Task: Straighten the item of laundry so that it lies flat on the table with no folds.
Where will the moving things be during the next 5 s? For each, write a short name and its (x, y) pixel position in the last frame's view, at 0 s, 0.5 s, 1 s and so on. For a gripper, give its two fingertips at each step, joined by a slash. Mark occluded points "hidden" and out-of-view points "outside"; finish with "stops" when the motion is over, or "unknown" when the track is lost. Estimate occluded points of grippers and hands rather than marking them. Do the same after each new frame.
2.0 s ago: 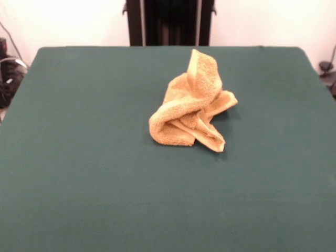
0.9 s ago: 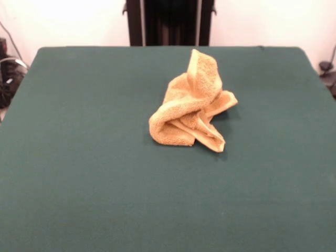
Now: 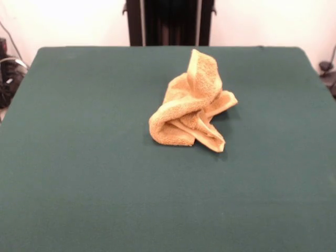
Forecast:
gripper: outside (231, 6)/(213, 6) (230, 13)/(212, 12) (229, 16)/(211, 16) (228, 19)/(211, 19) (227, 14)/(211, 14) (228, 0)/(212, 0) outside outside outside (234, 2)/(215, 1)

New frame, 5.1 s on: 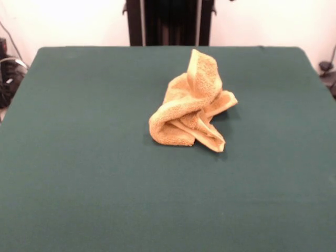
gripper: (235, 2)/(216, 2) (243, 3)/(223, 2) (244, 11)/(222, 10) (243, 19)/(221, 18) (238, 19)/(217, 18) (231, 27)/(210, 26) (233, 35)/(214, 35) (233, 42)/(214, 42) (235, 59)/(215, 59) (254, 74)/(233, 74) (261, 78)/(239, 79)

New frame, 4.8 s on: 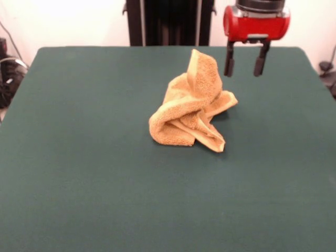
gripper: (260, 78)/(239, 78) (261, 79)/(239, 79) (260, 79)/(238, 79) (258, 79)/(236, 79) (263, 77)/(241, 78) (267, 76)/(246, 77) (267, 76)/(246, 77) (260, 82)/(239, 83) (252, 92)/(233, 92) (249, 92)/(231, 92) (249, 91)/(231, 92)

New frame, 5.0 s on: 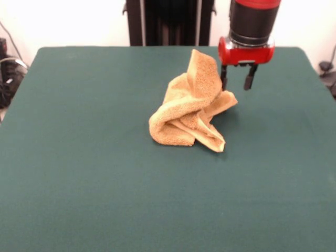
gripper: (249, 91)/(231, 92) (249, 91)/(231, 92) (249, 91)/(231, 92) (249, 91)/(231, 92) (250, 92)/(232, 93) (260, 98)/(241, 99) (273, 111)/(253, 112) (278, 118)/(258, 119) (279, 119)/(258, 120) (277, 110)/(256, 111) (277, 94)/(255, 95)

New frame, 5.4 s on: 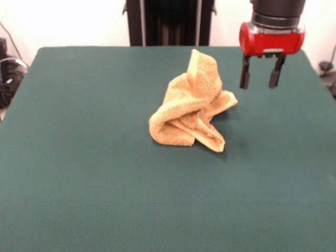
orange towel: (192, 106) (192, 106) (192, 106) (192, 106) (188, 105) (187, 104) (184, 103) (175, 102) (162, 104) (158, 106) (158, 106)
gripper: (275, 89)/(254, 90) (275, 89)/(253, 90) (266, 93)/(245, 93) (252, 96)/(232, 96) (245, 97)/(226, 97) (245, 97)/(225, 97) (230, 99)/(210, 98) (205, 99)/(185, 97) (178, 97)/(158, 95) (164, 96)/(145, 94) (166, 97)/(147, 95)

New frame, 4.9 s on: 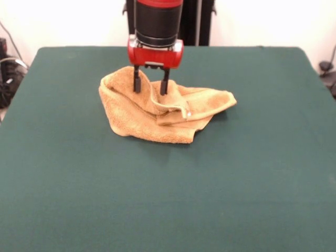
gripper: (165, 96)/(145, 95) (170, 97)/(150, 96) (170, 97)/(150, 96) (170, 97)/(150, 96) (170, 98)/(150, 96) (169, 97)/(150, 96) (171, 97)/(152, 96) (171, 97)/(152, 96) (172, 97)/(152, 96) (163, 97)/(163, 97) (163, 97)/(163, 97)

